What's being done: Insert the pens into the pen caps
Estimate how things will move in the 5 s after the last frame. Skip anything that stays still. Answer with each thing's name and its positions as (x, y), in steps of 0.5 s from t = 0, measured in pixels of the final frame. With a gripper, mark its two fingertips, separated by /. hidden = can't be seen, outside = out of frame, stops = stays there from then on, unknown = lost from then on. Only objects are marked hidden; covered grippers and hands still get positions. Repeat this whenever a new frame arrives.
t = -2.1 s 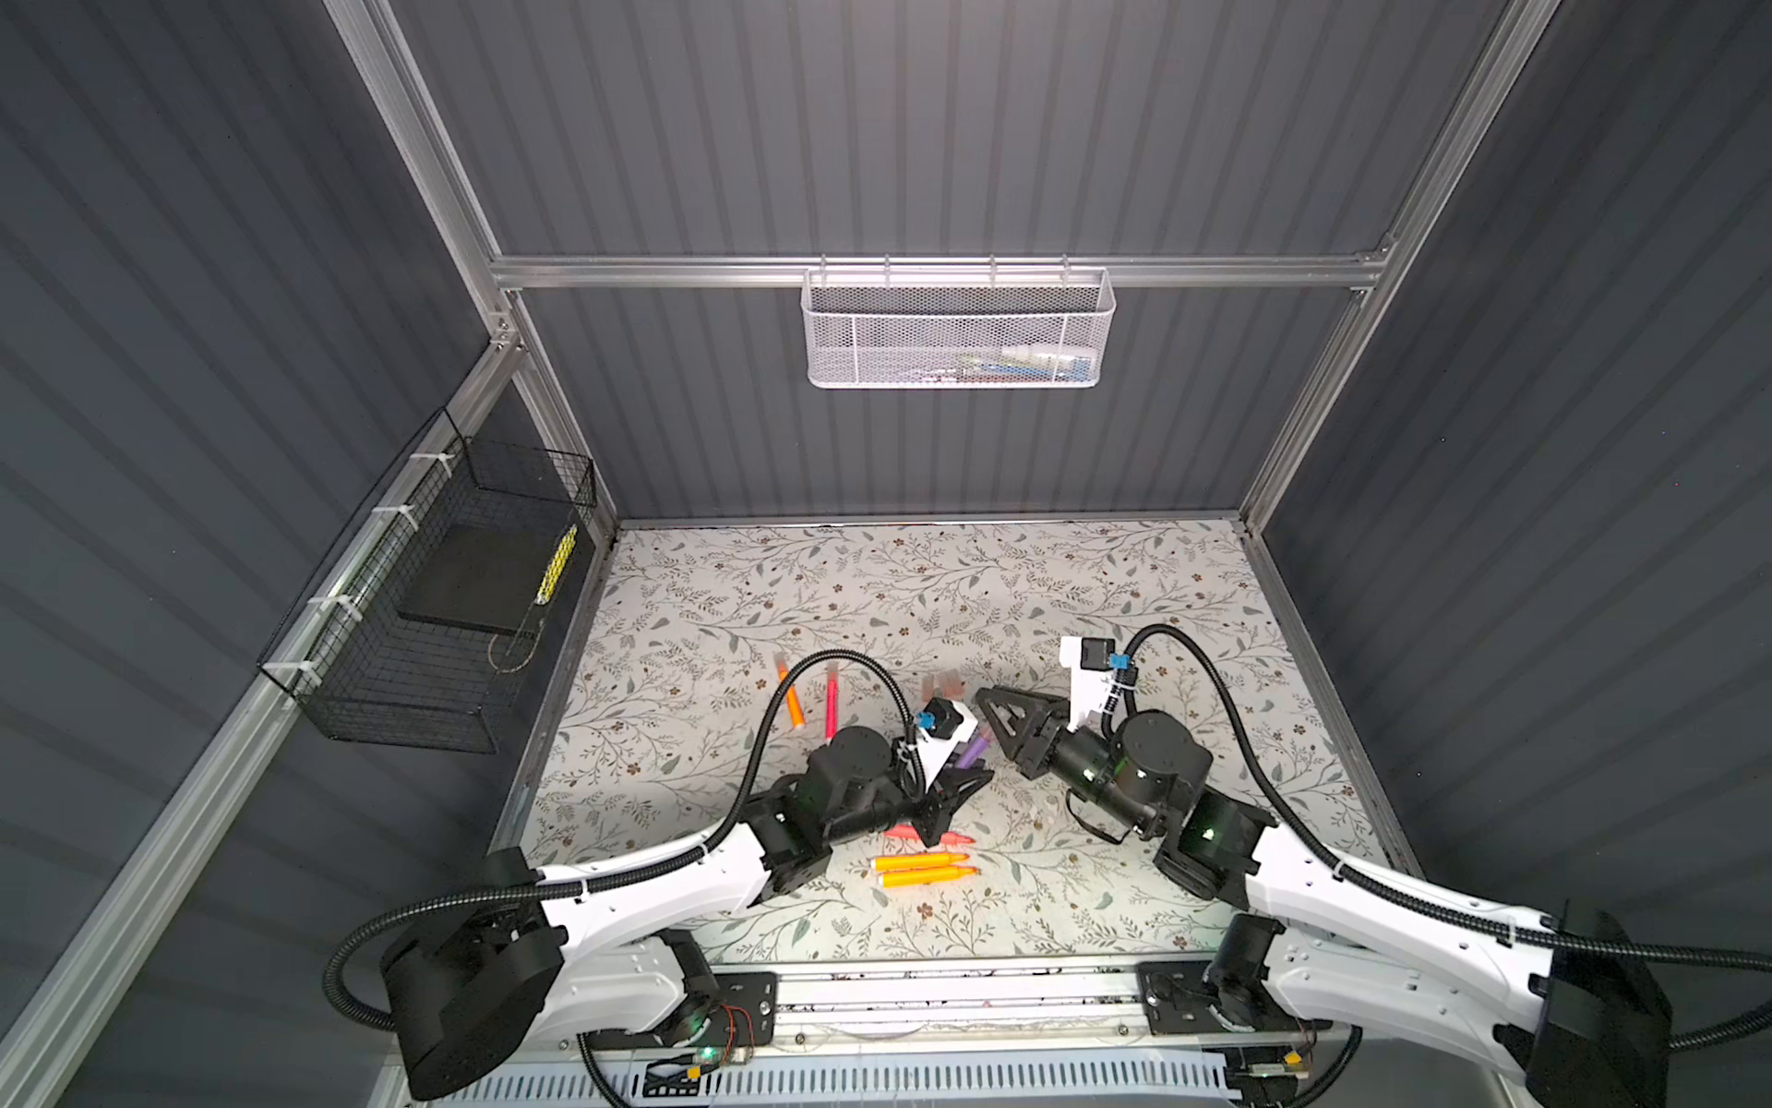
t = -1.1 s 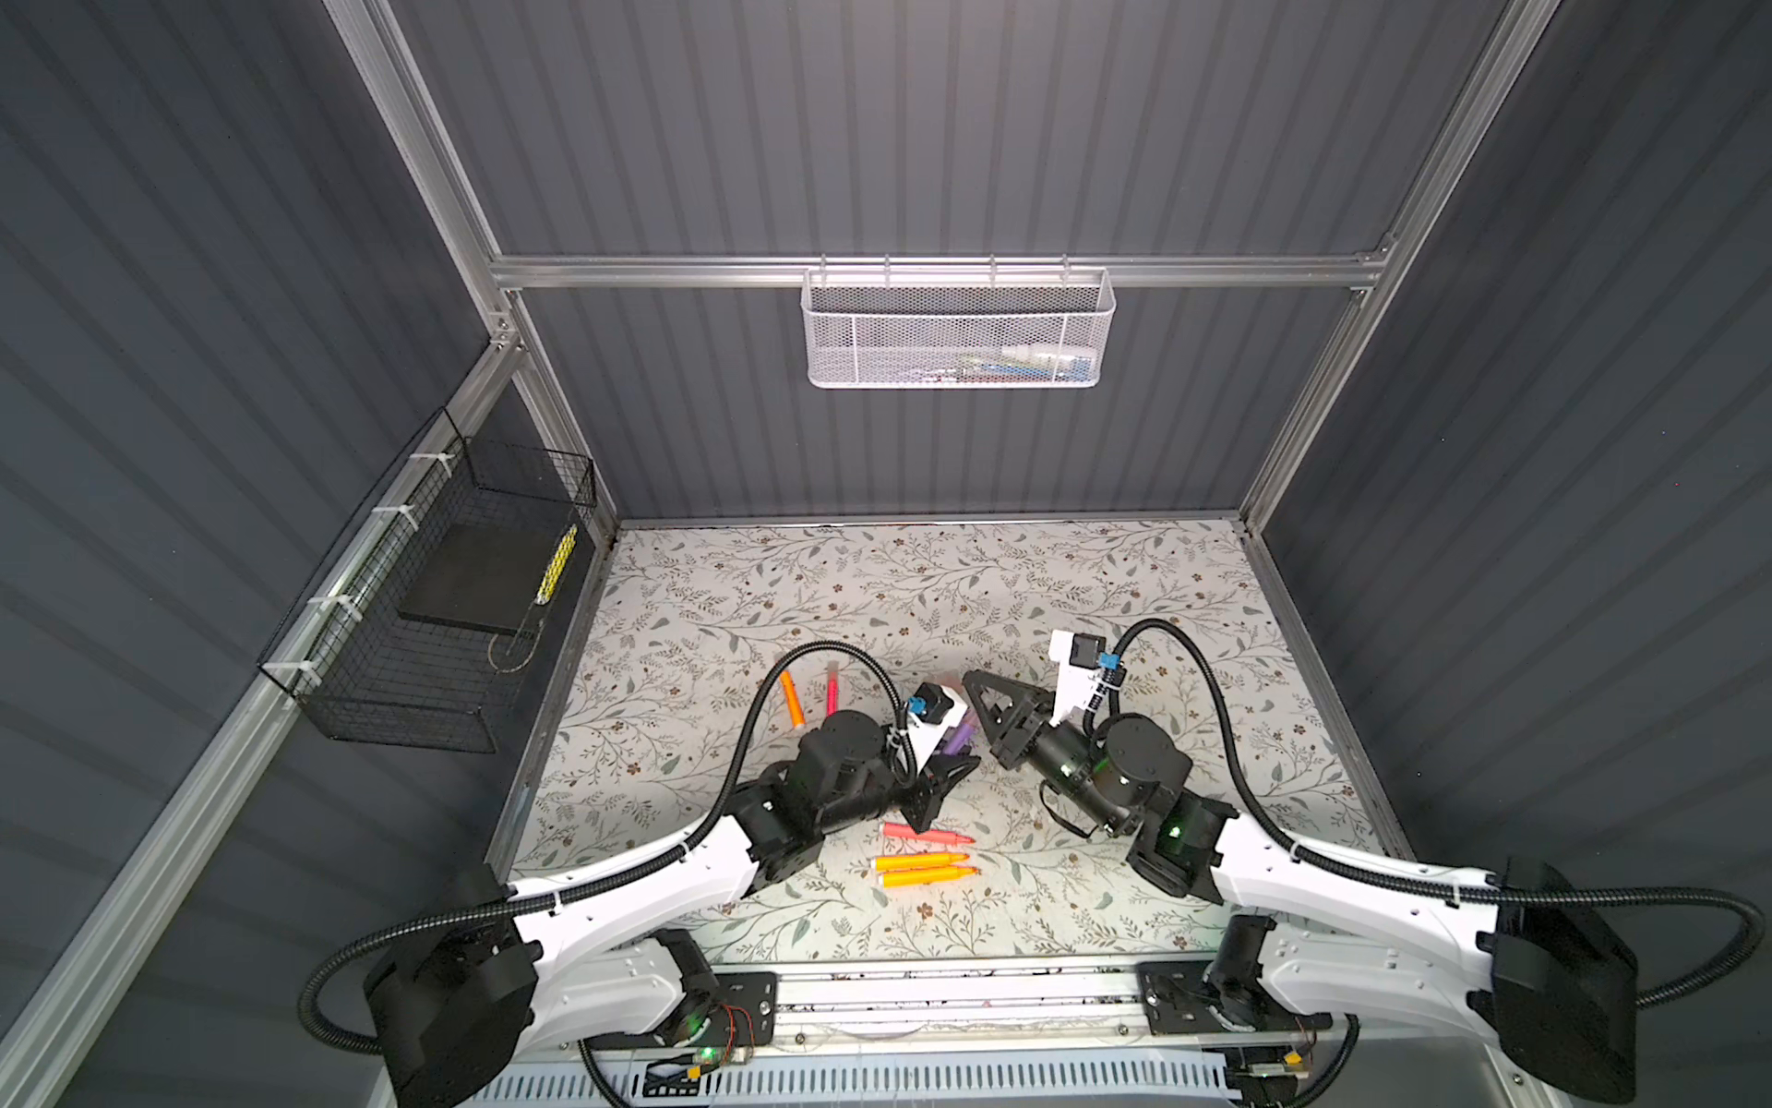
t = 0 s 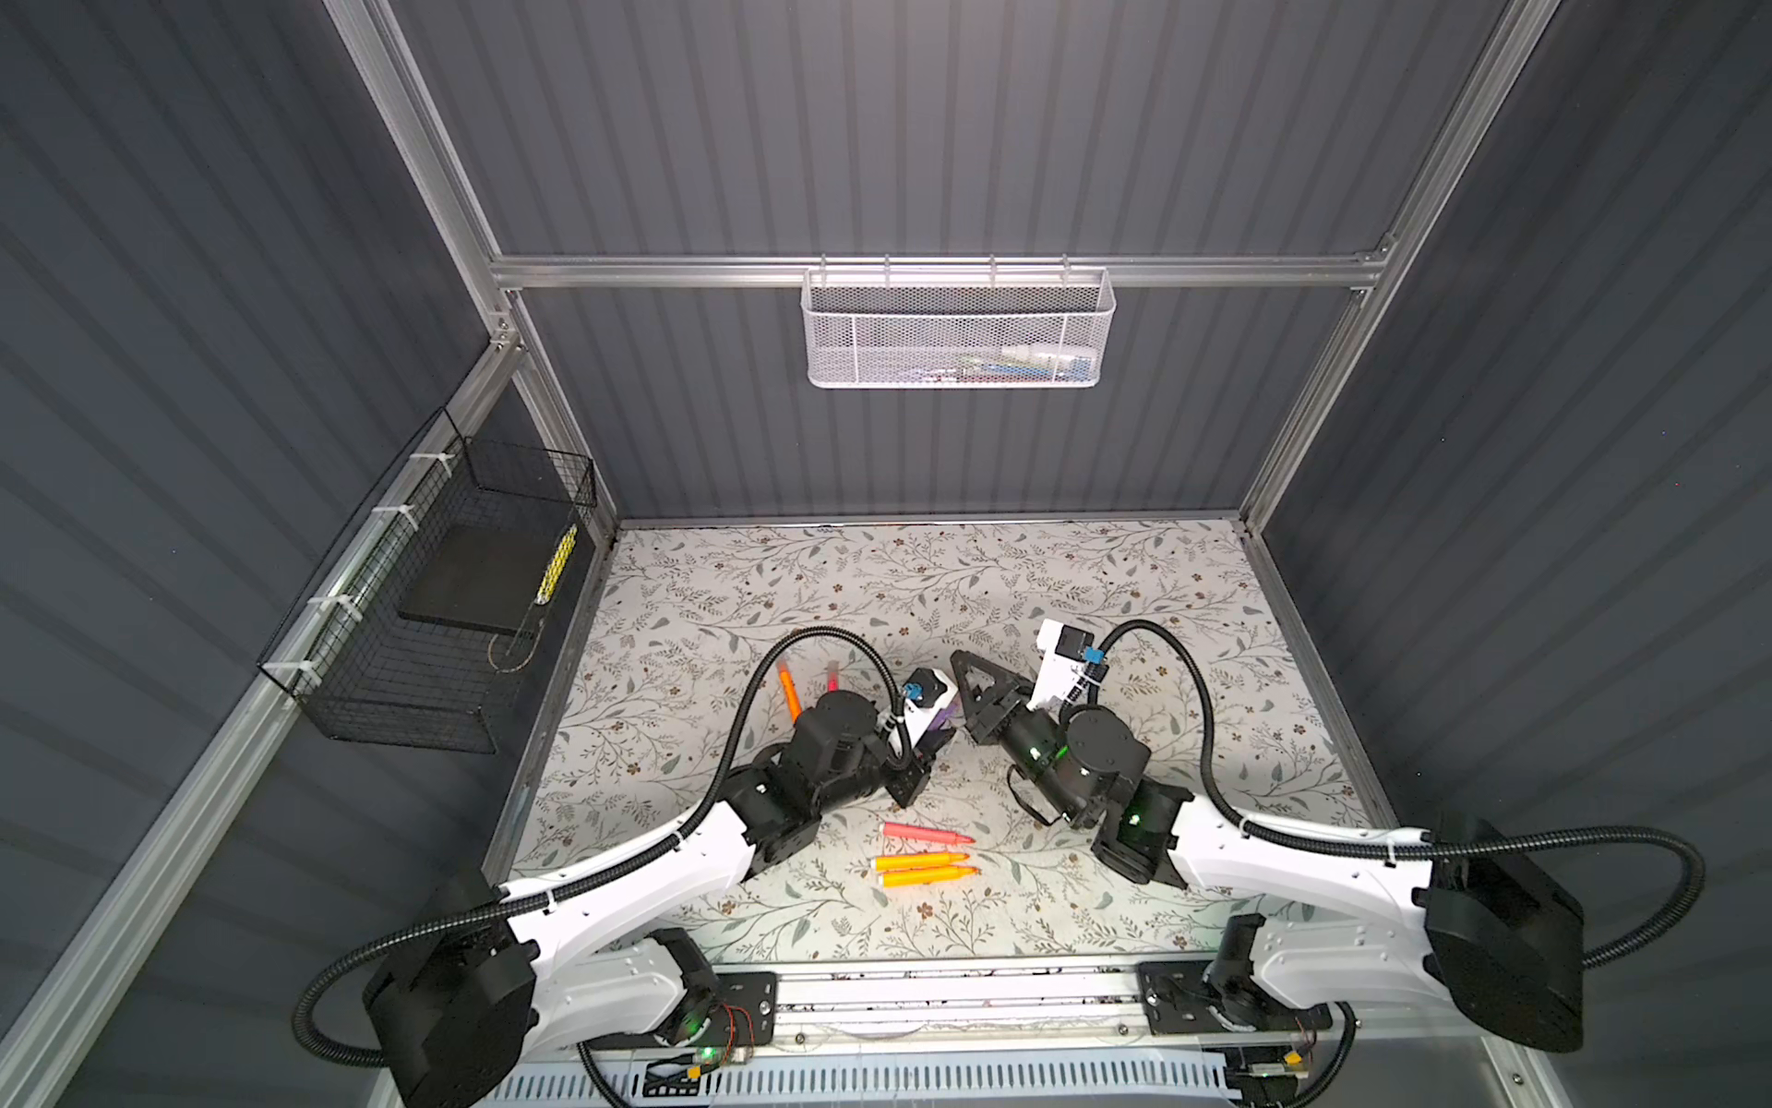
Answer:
purple pen: (936, 720) (925, 715) (877, 694) (838, 683) hidden hidden hidden (861, 717) hidden (861, 717) (861, 717)
robot's left gripper: (942, 717)/(949, 724) (938, 725)/(944, 732) (935, 730)/(939, 737) (848, 702)/(856, 704) (864, 736)/(872, 737) (863, 722)/(871, 723) (855, 709)/(874, 711) (848, 671)/(879, 676) (865, 730)/(899, 746) (905, 793)/(936, 816) (907, 808)/(938, 836)
robot's right gripper: (950, 660)/(955, 661) (940, 663)/(945, 664) (935, 667)/(940, 667) (961, 732)/(995, 730) (992, 739)/(1028, 744) (998, 739)/(1035, 745) (1008, 742)/(1045, 749) (1010, 740)/(1048, 746) (1098, 709)/(1144, 724) (1100, 748)/(1142, 759) (1104, 756)/(1146, 768)

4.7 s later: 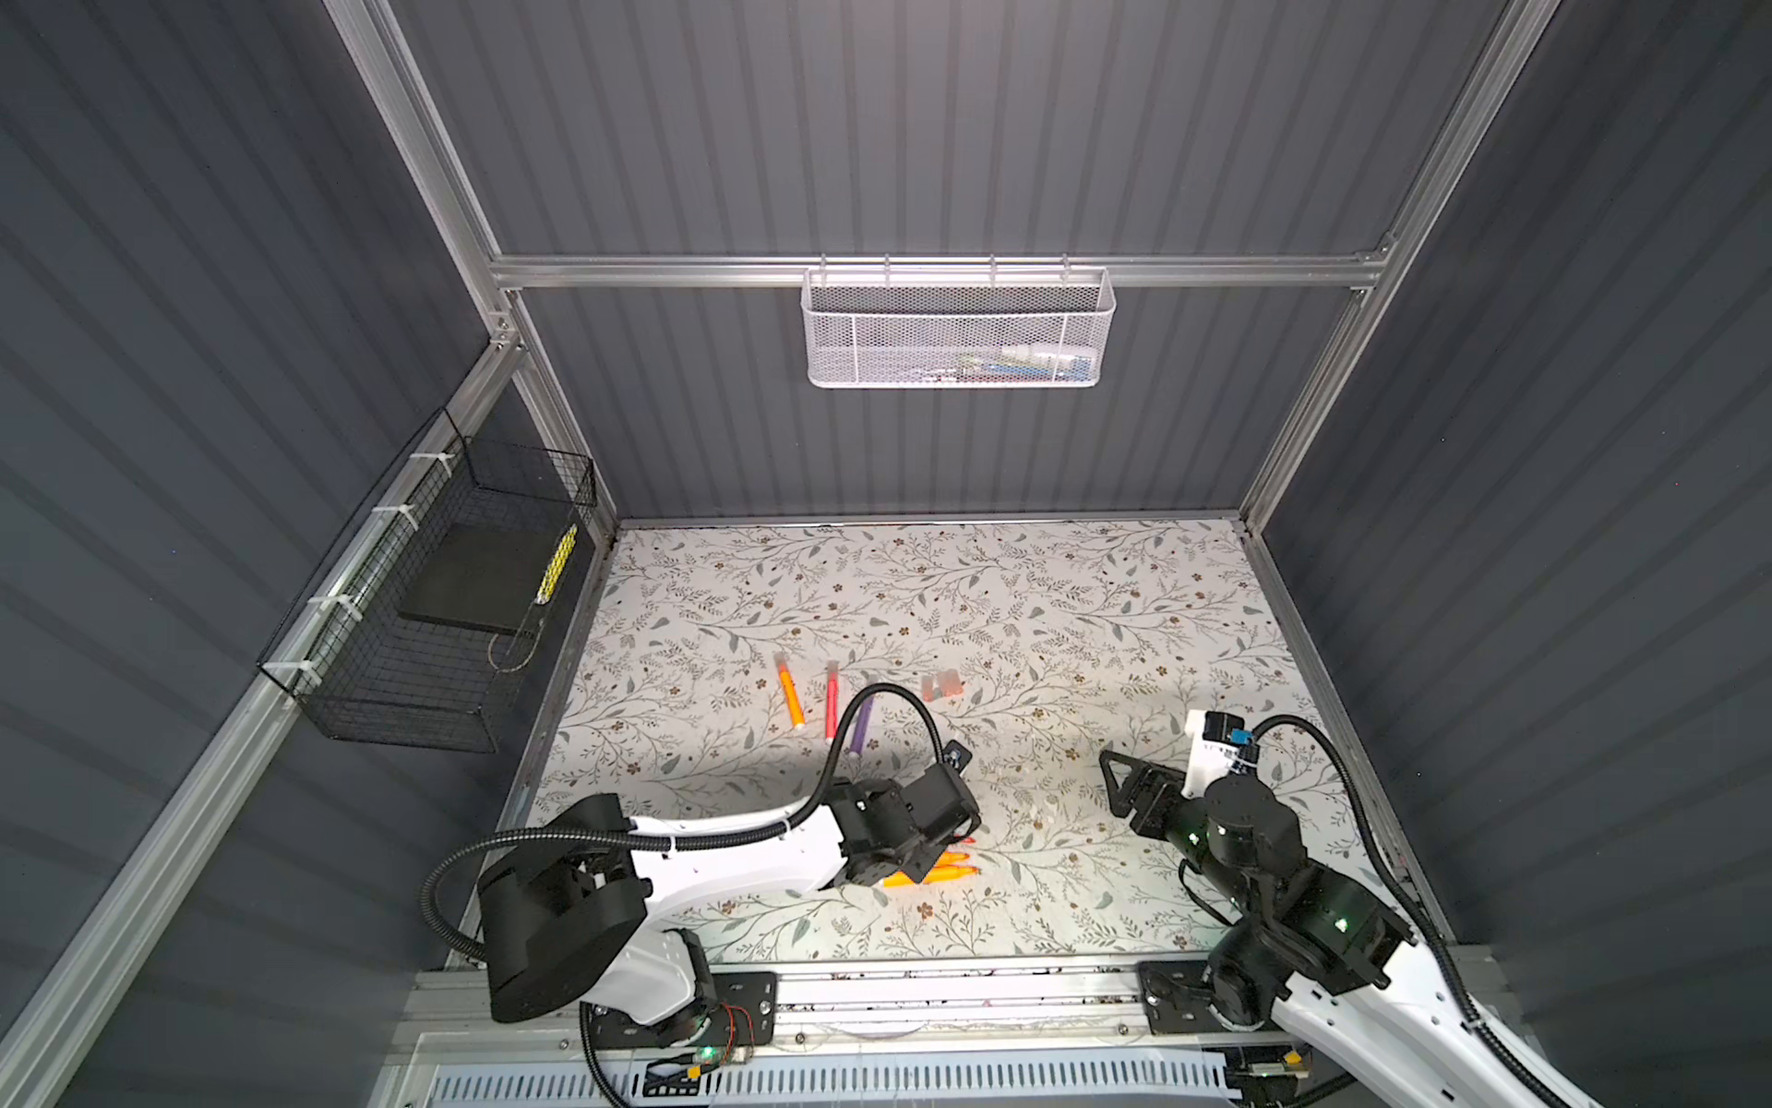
pink pen: (927, 834) hidden hidden hidden hidden hidden hidden (984, 741) stops
robot's left gripper: (901, 806)/(932, 833) (906, 811)/(936, 840) (896, 806)/(922, 829) (891, 805)/(911, 818) (904, 806)/(913, 812) (924, 779)/(933, 784) (958, 736)/(967, 741) (979, 754)/(987, 760) (989, 758)/(997, 764) stops
robot's right gripper: (1103, 754)/(1145, 766) (1104, 757)/(1146, 769) (1104, 759)/(1147, 771) (1103, 759)/(1146, 772) (1103, 760)/(1146, 772) (1096, 758)/(1129, 771) (1035, 745)/(1061, 752) (994, 733)/(1020, 738) (983, 731)/(1008, 737) (988, 730)/(994, 731) (976, 725)/(982, 727)

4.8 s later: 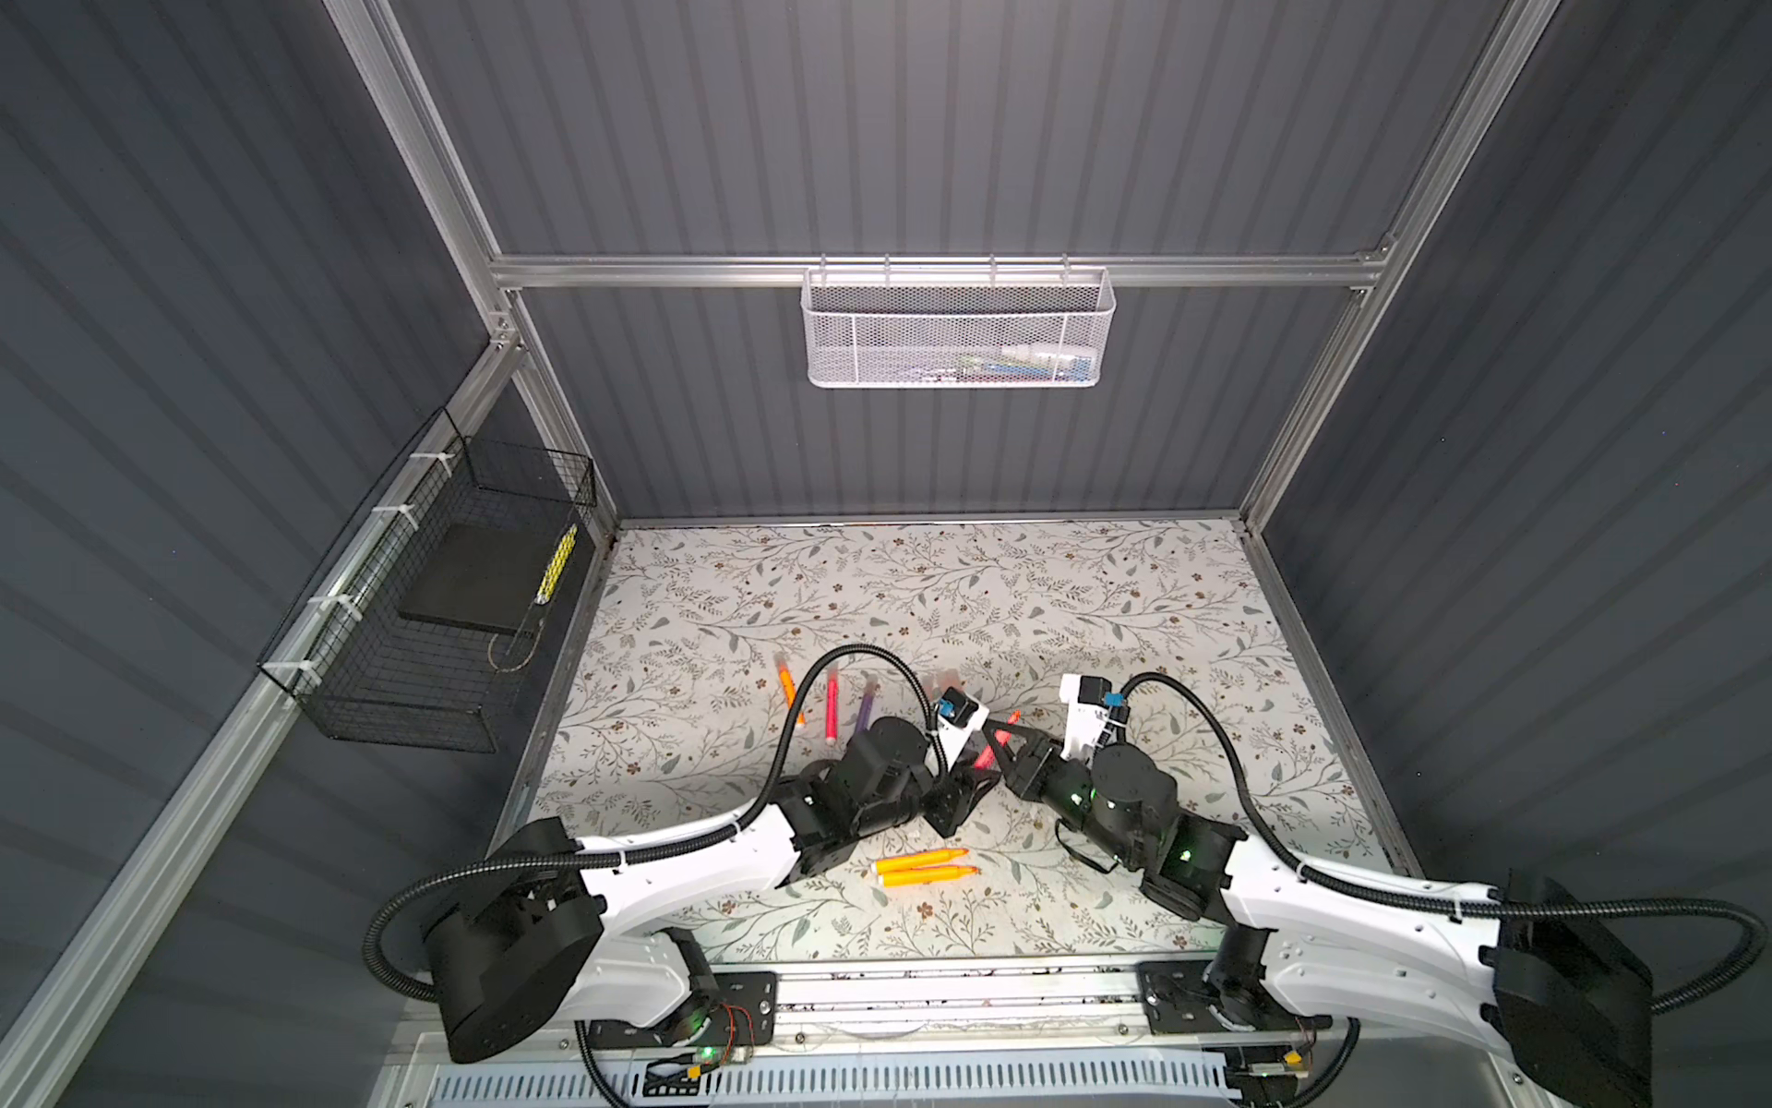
pink pen: (988, 753) (980, 747) (975, 742) (941, 737) (868, 731) (872, 743) (883, 745) stops
robot's left gripper: (979, 760)/(999, 779) (978, 759)/(995, 774) (979, 757)/(987, 763) (971, 760)/(979, 766) (873, 749)/(881, 752) (887, 757)/(895, 761) stops
robot's right gripper: (986, 725)/(991, 726) (964, 724)/(970, 726) (962, 722)/(967, 724) (962, 719)/(980, 725) (999, 680)/(1025, 690) (949, 658)/(977, 659) (945, 675)/(970, 673) (949, 682)/(970, 679) (947, 674)/(965, 672) (955, 679)/(965, 679) (999, 665)/(1009, 666)

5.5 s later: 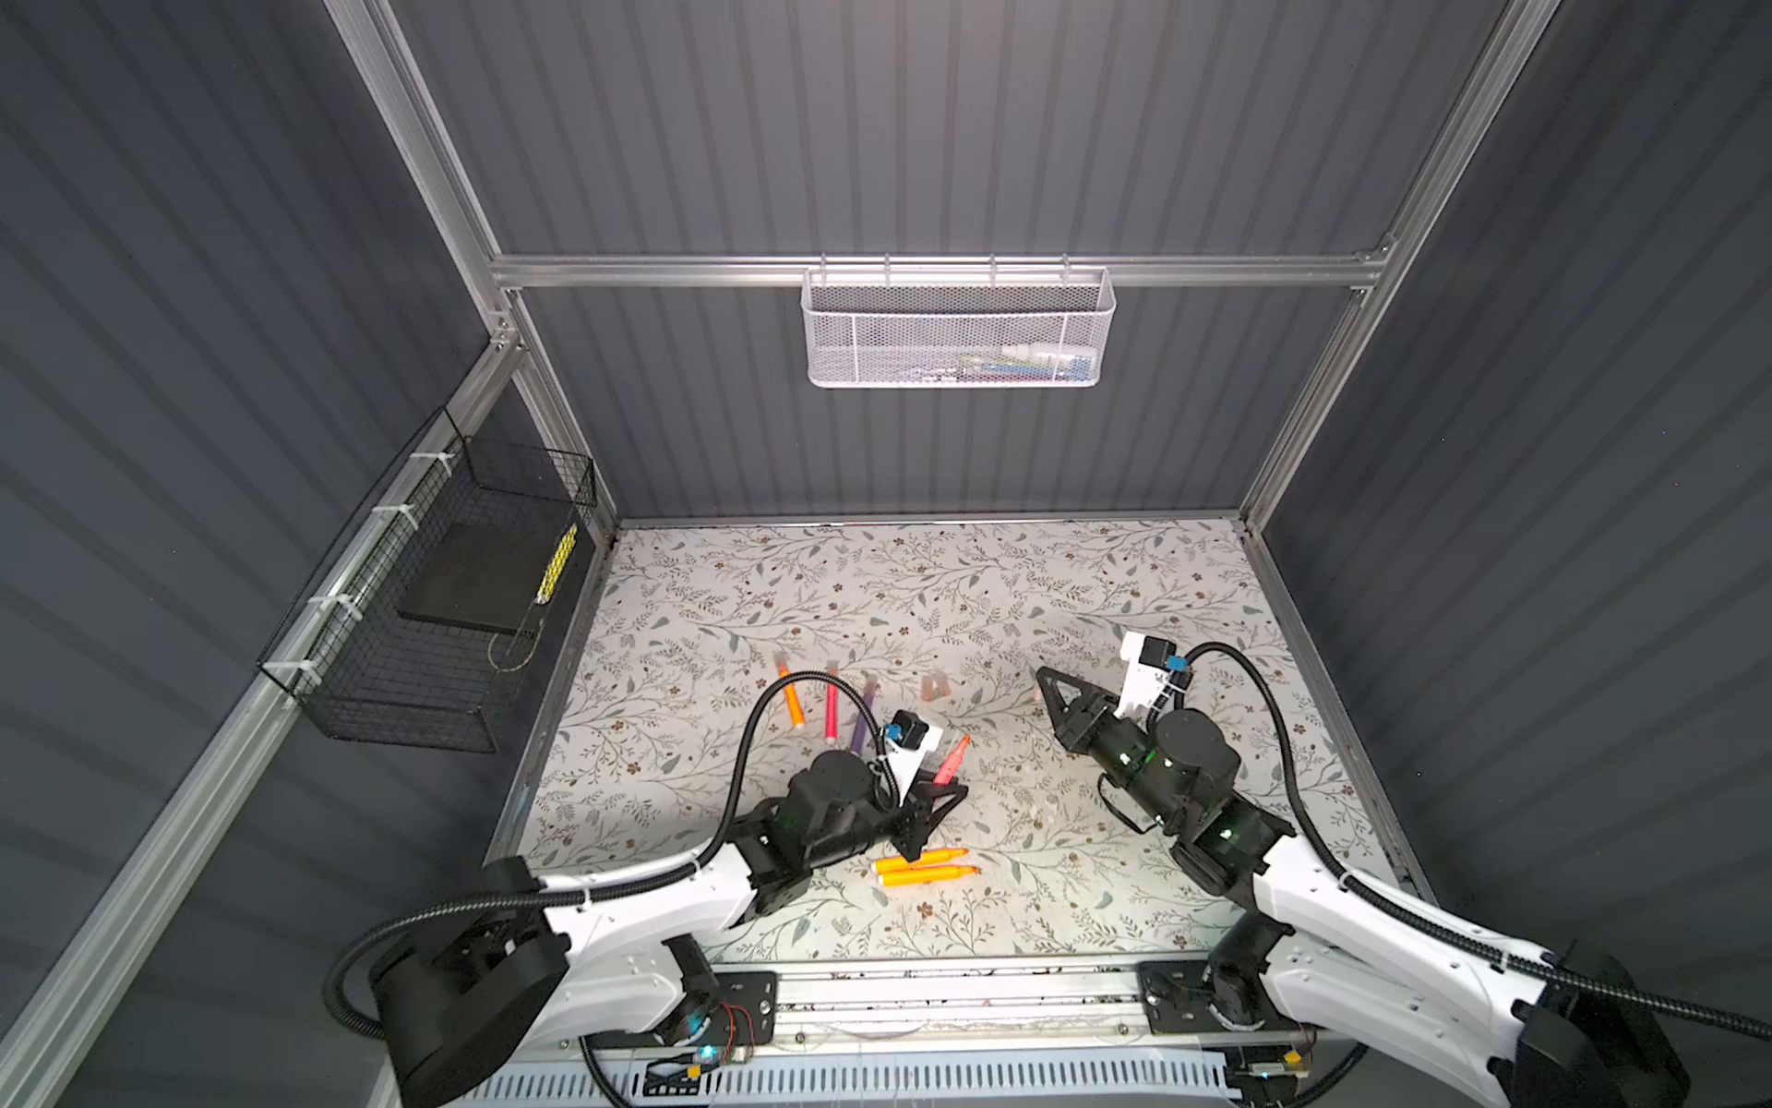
pink pen: (947, 770) (961, 756) (963, 753) (963, 751) (963, 748) (955, 743) (948, 730) (947, 727) (958, 748) stops
translucent pink pen cap: (1044, 701) (997, 706) (986, 701) (986, 701) (986, 701) (971, 702) (963, 691) (963, 689) (982, 713) (979, 729) (972, 729)
robot's left gripper: (958, 785)/(965, 791) (978, 770)/(984, 776) (983, 768)/(989, 774) (983, 766)/(988, 772) (982, 763)/(988, 769) (974, 755)/(980, 761) (970, 748)/(977, 754) (967, 732)/(974, 738) (976, 760)/(983, 768) stops
robot's right gripper: (1039, 671)/(1045, 673) (1000, 683)/(1003, 683) (987, 683)/(990, 682) (979, 689)/(982, 688) (989, 685)/(992, 684) (968, 692)/(972, 691) (964, 696)/(967, 694) (989, 730)/(1000, 719) (995, 709)/(1015, 695) (968, 704)/(982, 697) (959, 706)/(964, 704)

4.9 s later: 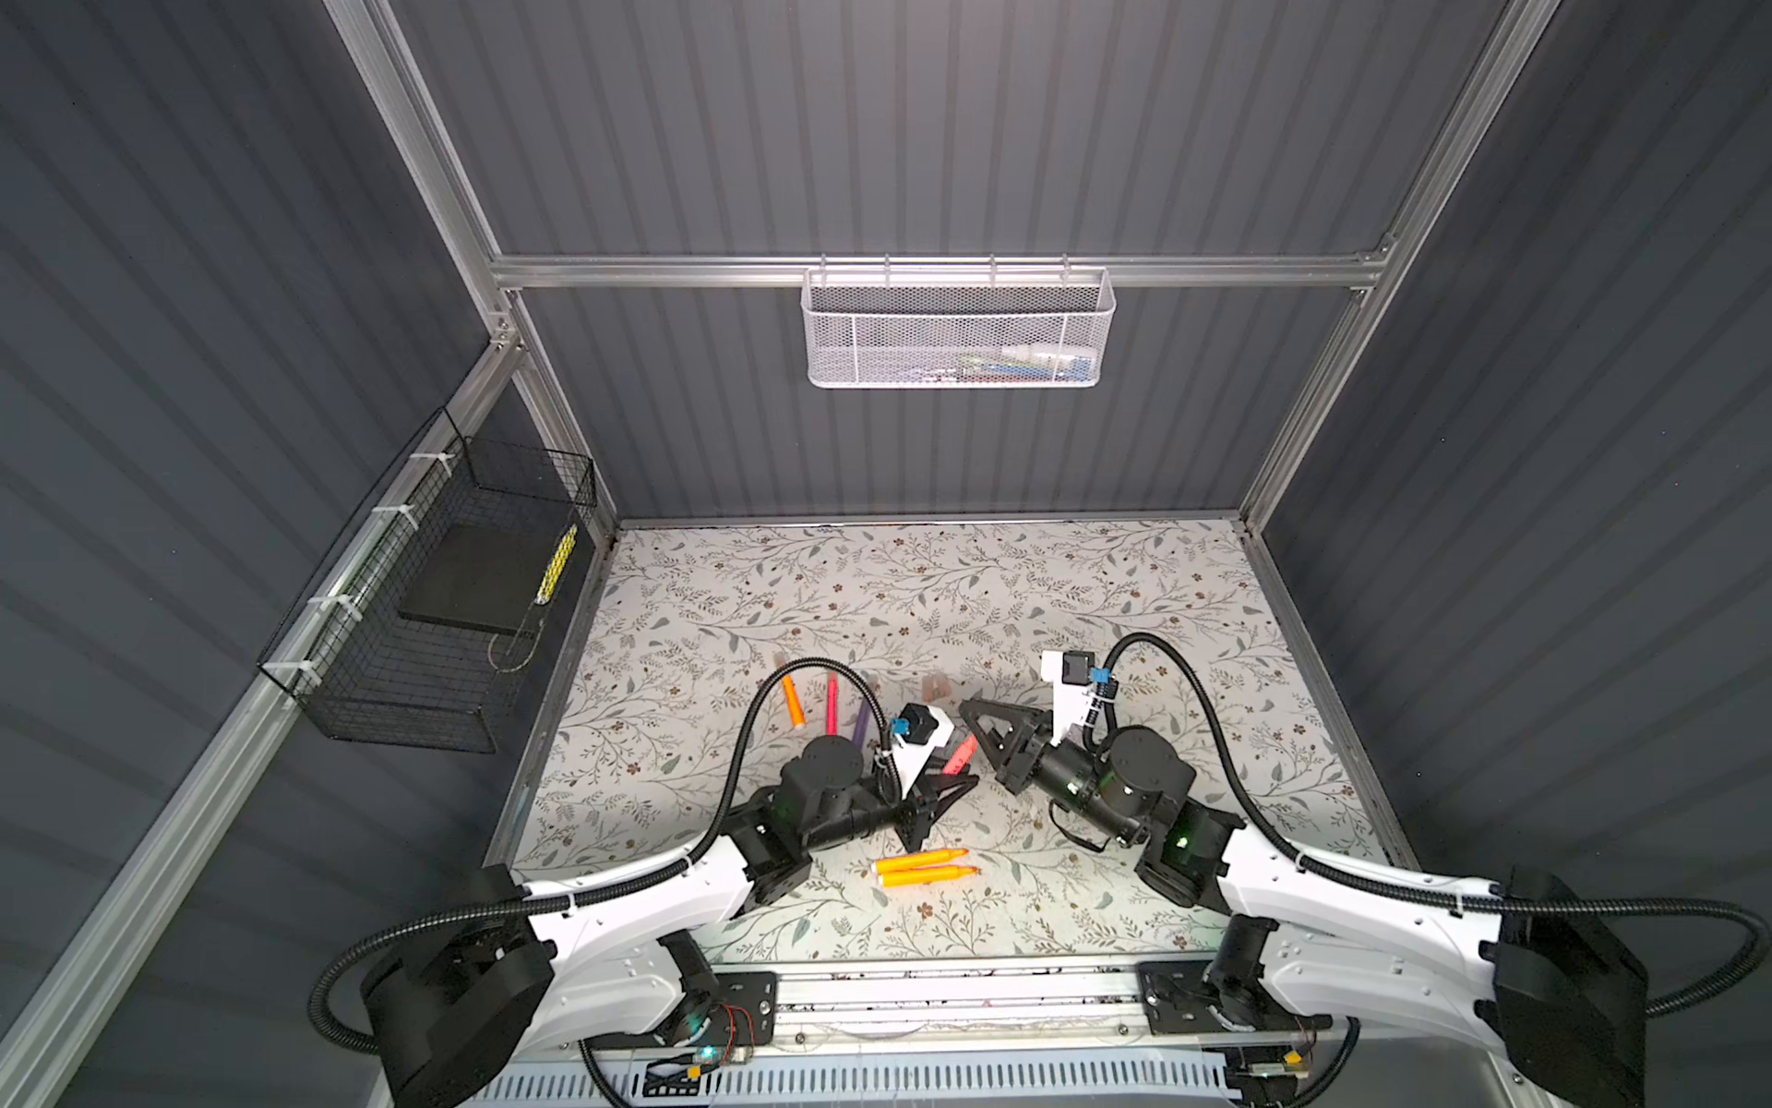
pink pen: (952, 762) (944, 748) (940, 735) (935, 728) (931, 726) (861, 701) (845, 717) hidden hidden hidden (845, 717)
translucent pink pen cap: (975, 731) (965, 718) (967, 708) (960, 703) (953, 701) (872, 668) (853, 684) hidden hidden hidden hidden
robot's left gripper: (971, 773)/(977, 781) (955, 747)/(962, 754) (960, 740)/(965, 748) (946, 725)/(952, 733) (941, 725)/(947, 733) (868, 712)/(877, 715) (840, 740)/(849, 741) (843, 732)/(852, 733) (852, 713)/(861, 714) (847, 709)/(861, 710) (839, 691)/(864, 694)
robot's right gripper: (963, 706)/(967, 704) (953, 691)/(958, 690) (959, 683)/(963, 680) (943, 671)/(948, 671) (943, 673)/(949, 673) (976, 733)/(1007, 730) (1012, 737)/(1048, 741) stops

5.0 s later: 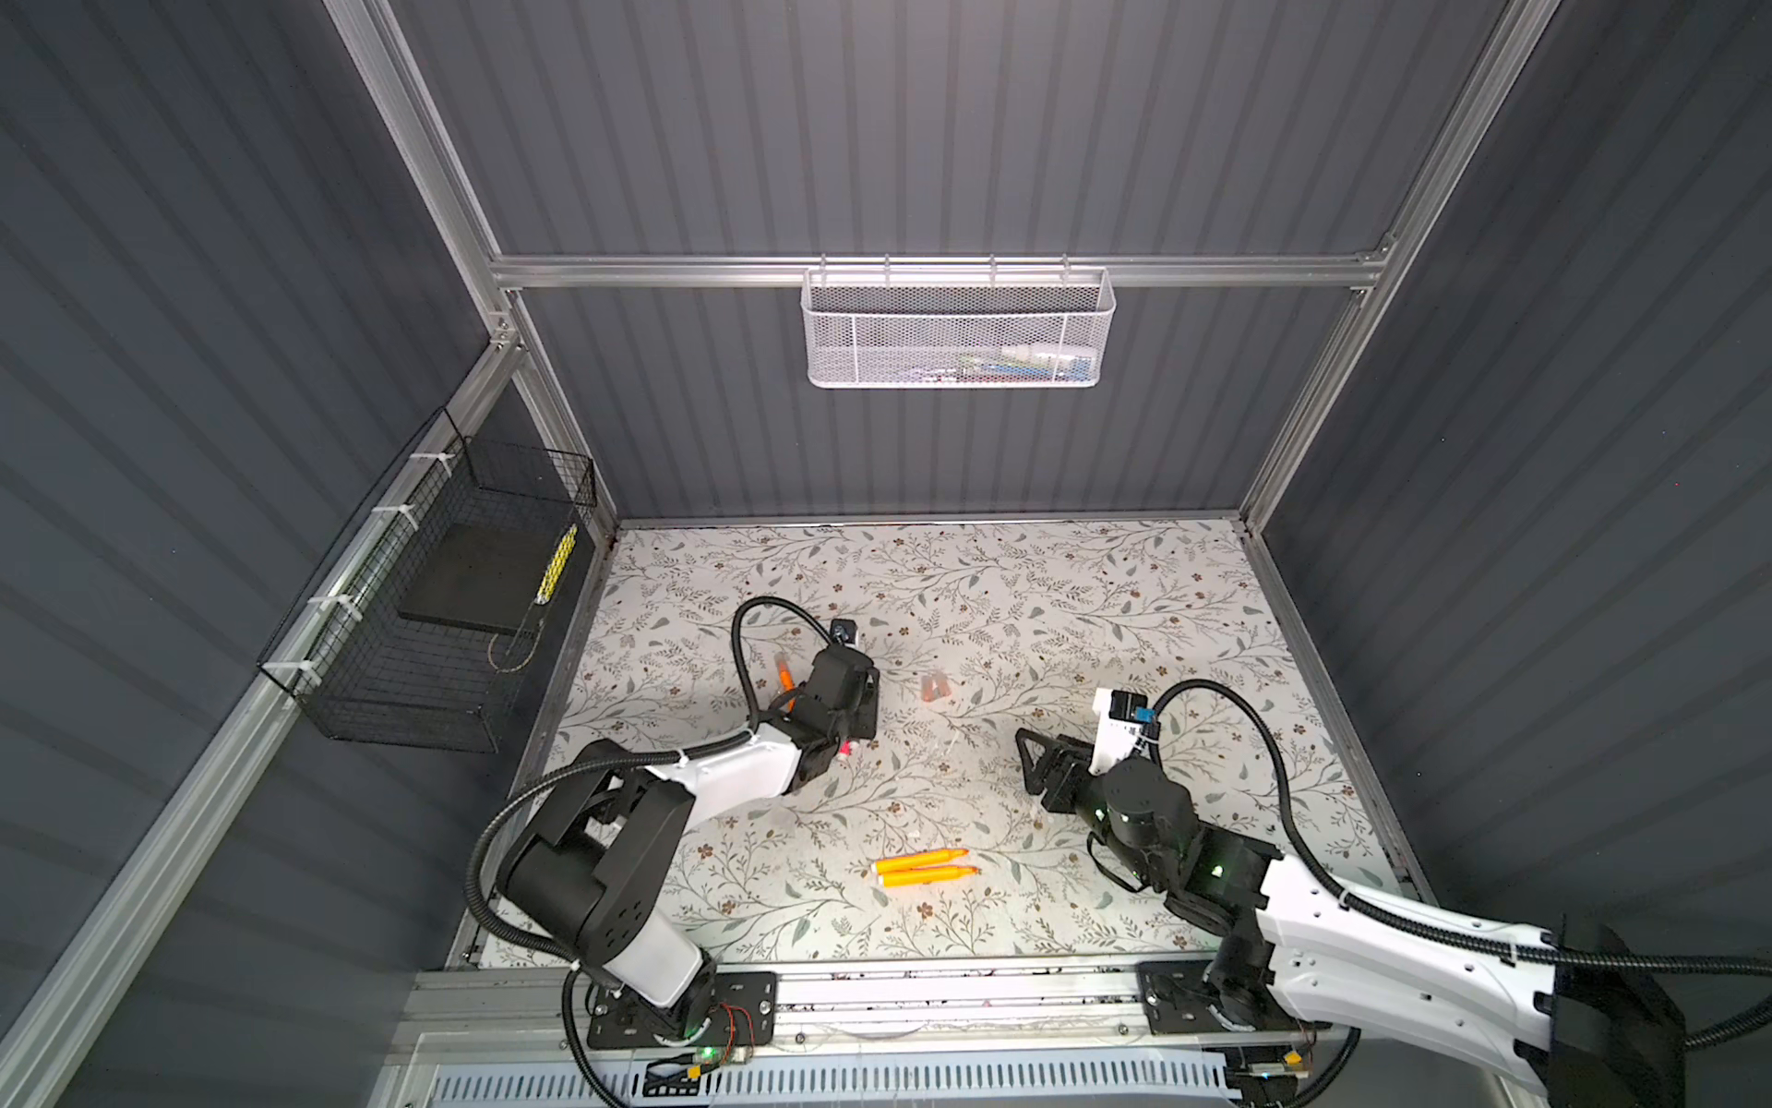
orange pen: (922, 859) (922, 859) (922, 859) (922, 859) (920, 859) (910, 860) (905, 853) (905, 851) (904, 850) (911, 808) (936, 760)
robot's left gripper: (839, 689)/(865, 691) (883, 732)/(910, 748) (936, 833)/(956, 857) (929, 835)/(948, 858) (933, 832)/(954, 856) (904, 808)/(929, 829) (892, 811)/(916, 825) (893, 822)/(920, 836) (911, 823)/(920, 828) (913, 783)/(922, 788) (945, 721)/(954, 725)
robot's right gripper: (1019, 731)/(1056, 737) (1015, 734)/(1052, 739) (1024, 728)/(1067, 729) (1068, 740)/(1119, 741) (1072, 742)/(1123, 743) (1072, 743)/(1122, 744) (1072, 742)/(1123, 744) (1070, 743)/(1120, 745) (1068, 743)/(1118, 746) (1044, 745)/(1081, 752) (980, 758)/(1010, 755)

